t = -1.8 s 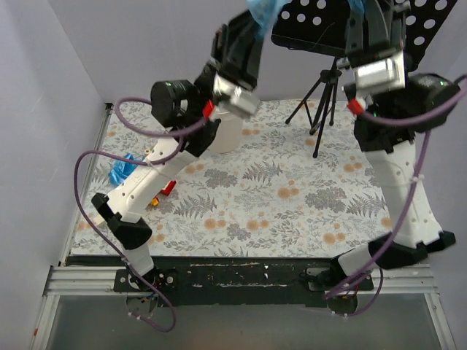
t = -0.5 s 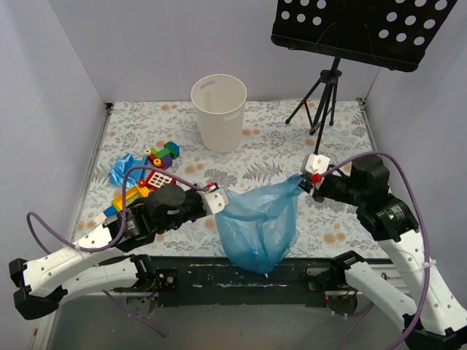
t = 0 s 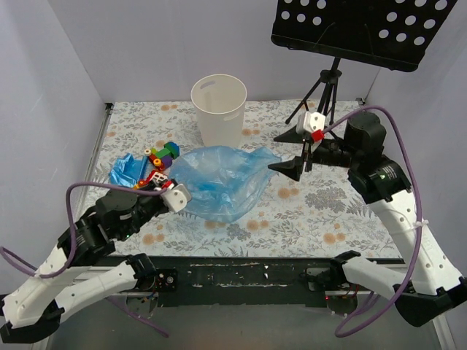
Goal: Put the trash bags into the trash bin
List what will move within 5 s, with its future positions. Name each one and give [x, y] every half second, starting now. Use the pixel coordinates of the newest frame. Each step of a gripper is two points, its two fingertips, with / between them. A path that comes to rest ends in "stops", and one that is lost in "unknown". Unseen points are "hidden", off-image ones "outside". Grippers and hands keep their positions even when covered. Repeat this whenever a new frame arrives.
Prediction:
large blue trash bag: [221, 182] [200, 200] [196, 206] [196, 209] [186, 217] [197, 187] [218, 146] [245, 103] [245, 97] [239, 106] [239, 114]
white trash bin: [220, 113] [220, 113] [226, 117] [234, 123] [238, 162] [245, 162] stops
robot's left gripper: [173, 178]/[174, 180] [165, 200]/[165, 201] [167, 201]/[168, 202] [162, 190]/[163, 192] [151, 180]/[152, 182] [167, 135]/[168, 137] [218, 59]/[220, 61] [221, 41]/[222, 42] [227, 35]/[229, 37] [224, 48]/[225, 50] [217, 42]/[219, 43]
robot's right gripper: [267, 164]/[273, 139] [220, 116]/[224, 101] [222, 127]/[223, 120] [228, 138]/[228, 138] [235, 180]/[235, 180] [239, 176]/[241, 151] [242, 89]/[265, 51] [258, 114]/[278, 77] [261, 129]/[276, 95] [280, 113]/[300, 86] [287, 116]/[298, 101]

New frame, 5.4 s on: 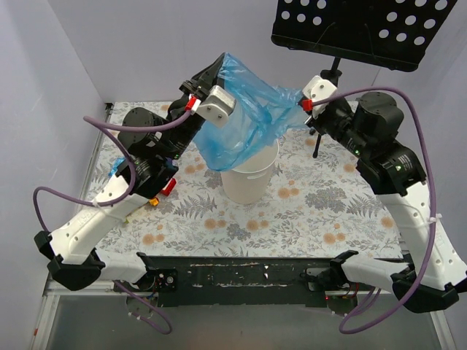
large blue trash bag: [244, 117] [249, 129] [253, 137] [249, 132] [245, 126] [251, 135] [250, 139] [248, 141] [251, 137] [255, 129] [254, 130]
robot's left gripper: [226, 53]/[228, 54] [236, 75]/[238, 76] [210, 78]/[211, 79] [216, 73]/[217, 73] [211, 75]/[212, 75] [214, 104]/[215, 105] [240, 116]/[242, 117] [211, 120]/[212, 120] [211, 113]/[212, 114] [217, 103]/[218, 103] [218, 97]/[219, 98]
robot's right gripper: [303, 99]/[303, 99] [304, 103]/[304, 103] [290, 107]/[290, 107] [278, 93]/[278, 93] [275, 100]/[275, 100] [286, 126]/[286, 126] [292, 121]/[292, 121] [280, 141]/[280, 141] [284, 116]/[290, 111] [283, 99]/[301, 84] [279, 145]/[287, 119]

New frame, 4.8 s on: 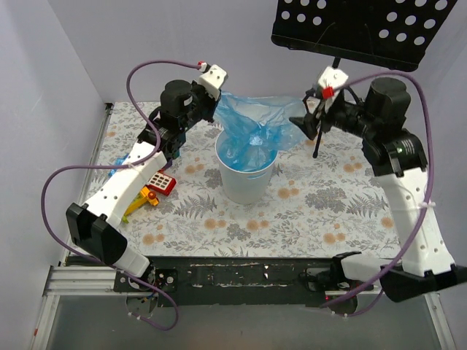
large blue trash bag: [255, 130] [253, 131] [254, 140] [253, 146] [249, 148] [245, 150] [253, 146] [259, 150] [256, 155] [252, 152] [248, 150]
robot's left gripper: [219, 96]/[220, 97] [217, 96]/[218, 96] [204, 119]/[205, 120] [198, 165]/[199, 165] [202, 134]/[207, 137] [205, 131]/[213, 136] [207, 130]/[222, 141] [209, 143]/[223, 150] [207, 138]/[222, 147] [206, 135]/[221, 143] [191, 135]/[212, 147]
robot's right gripper: [289, 116]/[305, 93] [271, 157]/[275, 132] [269, 173]/[269, 173] [267, 199]/[267, 199] [269, 187]/[270, 170] [272, 150]/[278, 136] [281, 141]/[288, 131] [280, 154]/[285, 144] [281, 169]/[285, 153] [280, 168]/[285, 145] [279, 168]/[282, 151]

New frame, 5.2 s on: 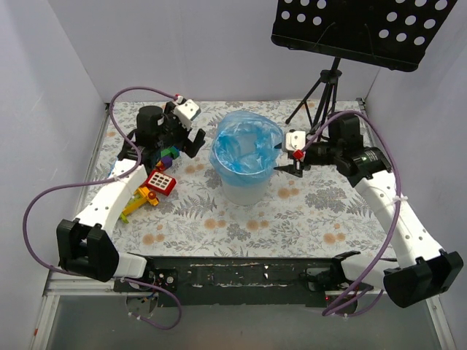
robot's left gripper: [185, 123]/[205, 141] [225, 106]/[238, 129] [236, 103]/[248, 124] [243, 91]/[255, 113] [241, 88]/[255, 107] [232, 100]/[245, 111] [230, 136]/[241, 139] [212, 143]/[226, 144] [185, 116]/[204, 119] [207, 140]/[221, 160] [217, 162]/[226, 181]
robot's right gripper: [274, 167]/[275, 147] [279, 164]/[279, 164] [283, 183]/[283, 179] [282, 162]/[287, 145] [273, 147]/[280, 133] [275, 167]/[278, 159] [275, 174]/[278, 166] [277, 172]/[281, 158] [278, 168]/[280, 159] [279, 181]/[279, 181] [283, 159]/[287, 147]

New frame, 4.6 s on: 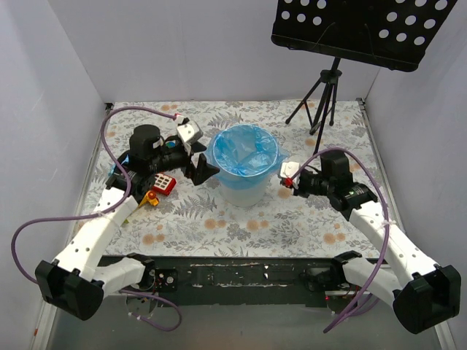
large blue trash bag: [246, 155] [247, 155] [248, 156] [250, 157] stops
robot's left gripper: [207, 148]/[220, 168] [220, 164]/[228, 182] [220, 172]/[228, 187] [217, 169]/[228, 186] [206, 187]/[216, 205] [197, 178]/[214, 192] [177, 159]/[198, 169] [175, 161]/[197, 170] [178, 165]/[199, 173] [183, 163]/[204, 173] [192, 158]/[211, 166]
robot's right gripper: [280, 182]/[280, 182] [283, 160]/[287, 147] [280, 167]/[280, 167] [288, 189]/[288, 189] [294, 193]/[296, 186] [250, 130]/[250, 130] [240, 171]/[240, 171] [234, 178]/[234, 178] [241, 182]/[241, 182] [242, 187]/[242, 187] [235, 160]/[236, 154]

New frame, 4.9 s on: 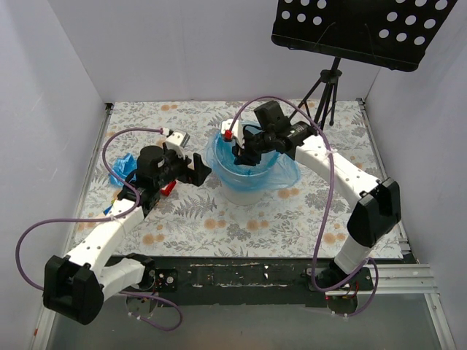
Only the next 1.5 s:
robot's left gripper: [191, 160]/[211, 168] [183, 129]/[201, 133] [196, 143]/[206, 143] [186, 156]/[206, 155]
robot's right gripper: [234, 163]/[235, 157] [253, 136]/[257, 128] [291, 165]/[291, 165] [293, 178]/[299, 173]

